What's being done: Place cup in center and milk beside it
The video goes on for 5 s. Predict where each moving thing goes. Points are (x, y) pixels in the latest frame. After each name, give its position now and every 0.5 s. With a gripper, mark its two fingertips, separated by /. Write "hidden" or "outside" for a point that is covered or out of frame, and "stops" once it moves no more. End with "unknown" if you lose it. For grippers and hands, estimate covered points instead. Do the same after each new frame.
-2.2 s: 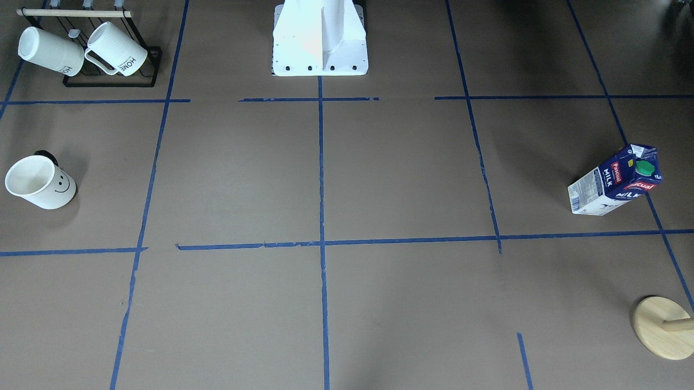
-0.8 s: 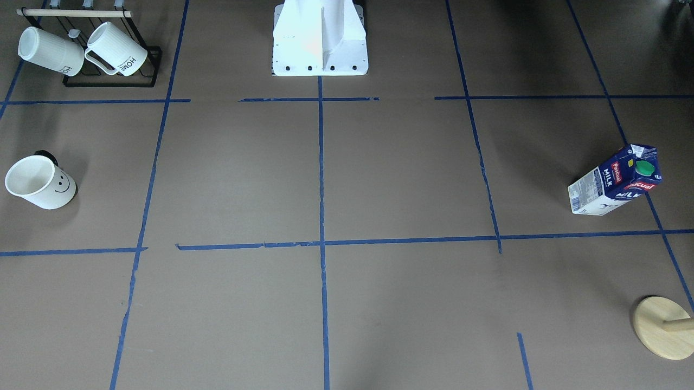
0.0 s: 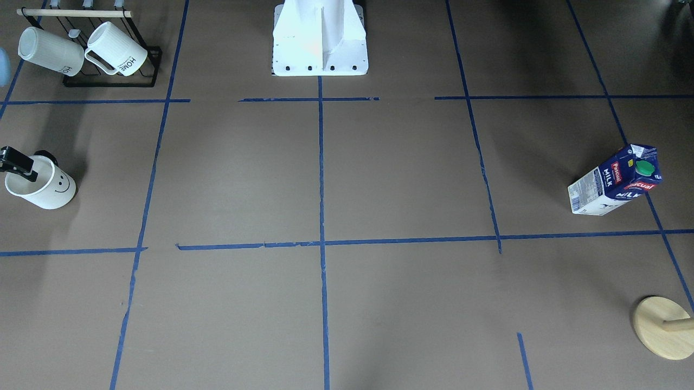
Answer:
white mug with black handle: (41, 181) (116, 185) (191, 189) (245, 195) (277, 204) (301, 210) stops
blue and white milk carton: (615, 182) (615, 182) (615, 182) (615, 182) (615, 182) (615, 182) (615, 182) (615, 182) (615, 182) (615, 182) (590, 183)
robot's left gripper: outside outside outside outside outside outside outside (691, 169)/(651, 166) (665, 171)/(626, 168) (643, 173)/(605, 170) (631, 174)/(604, 172)
robot's right gripper: (34, 177)/outside (33, 182)/(20, 182) (128, 186)/(125, 186) (257, 200)/(254, 200) (279, 211)/(276, 211) (287, 207)/(282, 207) (281, 210)/(253, 207) (206, 204)/(167, 201) (193, 205)/(154, 202) stops

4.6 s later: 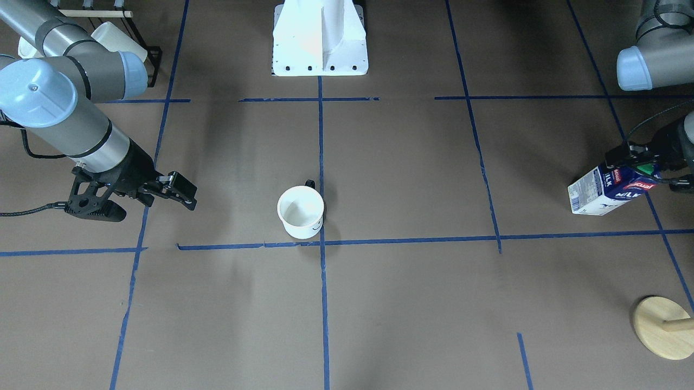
blue and white milk carton: (615, 182) (582, 183) (547, 184) (481, 190) (415, 195) (349, 200) stops
robot's left gripper: (641, 173)/(603, 170) (625, 174)/(605, 172) (564, 166)/(546, 165) (399, 179)/(380, 179) (361, 190)/(342, 190) (358, 192)/(337, 193) (361, 185)/(315, 183) (417, 165)/(366, 157) (540, 160)/(491, 147) (685, 180)/(632, 166) outside
robot's right gripper: (193, 206)/(154, 203) (195, 206)/(156, 203) (195, 203)/(155, 200) (181, 195)/(142, 192) (179, 195)/(141, 192) (180, 195)/(141, 192) (179, 195)/(140, 192) (169, 197)/(130, 194) (64, 197)/(22, 198) outside outside

